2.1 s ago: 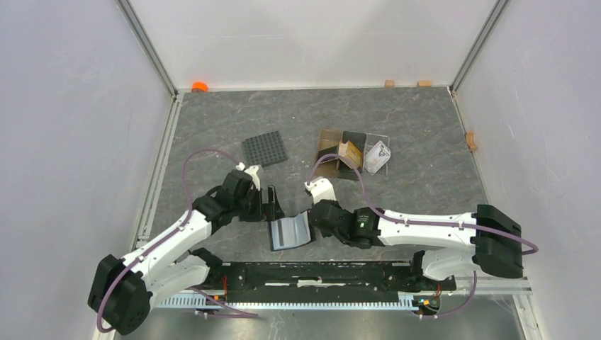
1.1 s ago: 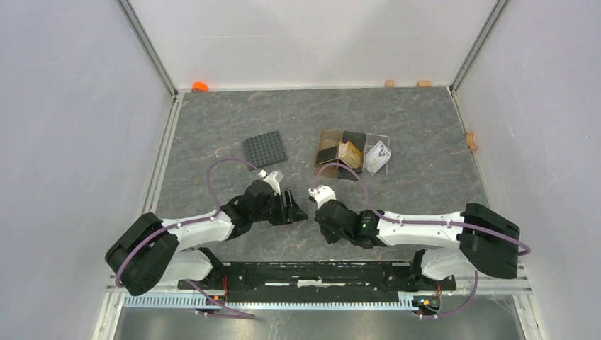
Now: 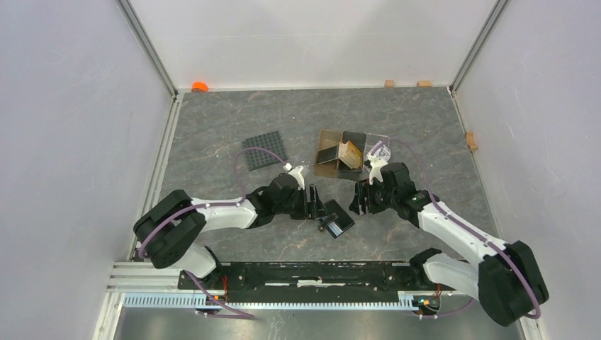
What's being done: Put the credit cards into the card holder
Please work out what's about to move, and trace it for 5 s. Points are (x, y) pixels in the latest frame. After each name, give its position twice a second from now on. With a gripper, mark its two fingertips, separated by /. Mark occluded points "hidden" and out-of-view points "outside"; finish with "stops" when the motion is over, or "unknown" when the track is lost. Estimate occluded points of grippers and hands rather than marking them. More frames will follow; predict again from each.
black card holder wallet: (335, 219) (335, 219) (335, 220) (333, 220) (331, 203) (324, 198) (316, 201) (311, 198) (310, 194) (308, 194) (306, 203)
robot's left gripper: (314, 214)/(328, 213) (318, 216)/(323, 216) (319, 216)/(323, 216) (316, 218)/(320, 219) (303, 198)/(320, 204) (290, 192)/(303, 188) (289, 194)/(300, 179) (292, 201)/(303, 185) (279, 198)/(297, 188) (287, 204)/(301, 194) (297, 205)/(297, 205)
robot's right gripper: (350, 207)/(363, 203) (343, 213)/(352, 209) (337, 217)/(343, 215) (335, 221)/(335, 221) (336, 204)/(336, 204) (329, 197)/(329, 197) (322, 205)/(322, 205) (313, 199)/(313, 199) (312, 194)/(312, 194) (308, 196)/(308, 196) (309, 212)/(312, 199)

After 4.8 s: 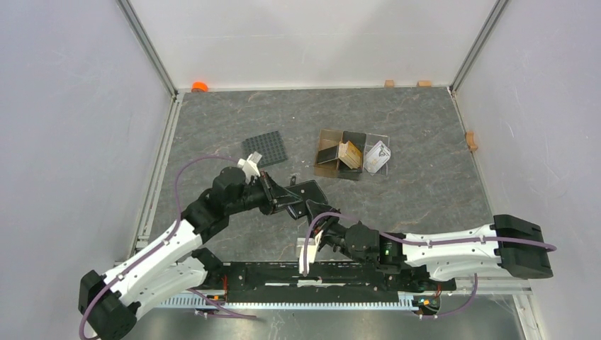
black card holder wallet: (306, 198) (305, 212) (304, 224) (307, 226) (310, 228) stops
robot's left gripper: (300, 200)/(300, 199) (290, 218)/(291, 217) (289, 230)/(307, 222) (280, 233)/(302, 231) (298, 237)/(319, 241) (283, 235)/(304, 238) (286, 225)/(296, 225) (295, 228)/(295, 228) (304, 229)/(304, 229) (303, 229)/(303, 229) (296, 229)/(300, 229)
robot's right gripper: (306, 204)/(306, 201) (321, 211)/(334, 193) (323, 214)/(344, 198) (326, 225)/(345, 220) (329, 226)/(346, 223) (328, 230)/(344, 227) (319, 232)/(337, 228) (307, 230)/(325, 226) (307, 229)/(323, 226) (315, 230)/(326, 228) (319, 228)/(324, 228)

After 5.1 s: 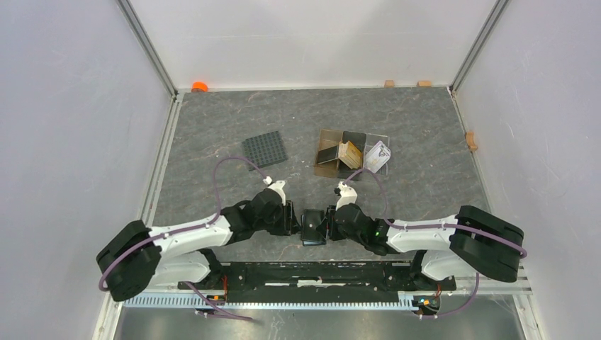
robot's left gripper: (292, 228)/(301, 228) (288, 227)/(294, 227) (291, 229)/(292, 229) (290, 228)/(292, 228) (290, 226)/(291, 226) (291, 226)/(291, 226) (300, 226)/(300, 226) (306, 224)/(306, 224) stops

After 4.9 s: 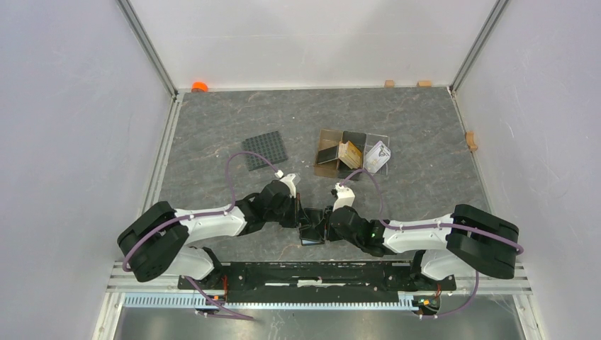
black card holder wallet: (313, 227) (313, 227) (313, 227) (313, 227) (313, 227) (313, 227) (310, 223) (305, 217) (302, 215) (303, 215) (308, 218)
robot's left gripper: (310, 222)/(310, 222) (312, 223)/(312, 223) (313, 222)/(313, 222) (313, 223)/(313, 223) (313, 223)/(313, 223) (313, 223)/(313, 223) (313, 227)/(313, 227) (307, 215)/(311, 215) (292, 195)/(309, 197) (279, 212)/(299, 212) (292, 214)/(294, 214)
robot's right gripper: (318, 228)/(321, 227) (318, 228)/(321, 227) (318, 228)/(321, 227) (318, 227)/(321, 227) (318, 228)/(321, 227) (318, 227)/(322, 227) (324, 229)/(327, 228) (340, 228)/(350, 225) (355, 206)/(375, 202) (337, 217)/(354, 211) (325, 223)/(337, 219)

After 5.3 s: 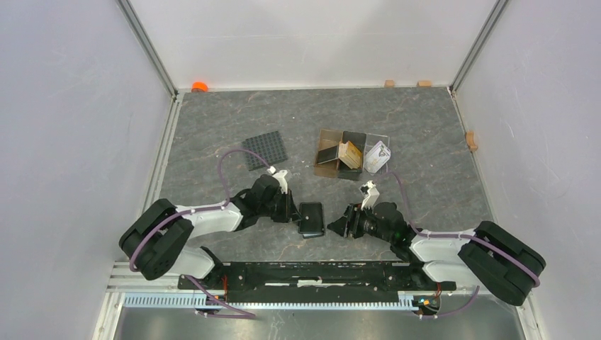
robot's left gripper: (300, 218)/(301, 218) (308, 222)/(308, 222) (298, 219)/(313, 221) (295, 223)/(300, 224) (297, 221)/(300, 222) (297, 224)/(300, 224) (299, 226)/(299, 226) (305, 224)/(305, 224) (310, 223)/(310, 223) (310, 221)/(310, 221) (308, 217)/(308, 217)
robot's right gripper: (327, 226)/(337, 224) (322, 229)/(326, 229) (325, 229)/(325, 229) (325, 229)/(325, 229) (324, 229)/(324, 229) (324, 229)/(324, 229) (324, 229)/(324, 229) (324, 229)/(324, 229) (323, 229)/(323, 229) (322, 227)/(322, 227) (320, 223)/(320, 223)

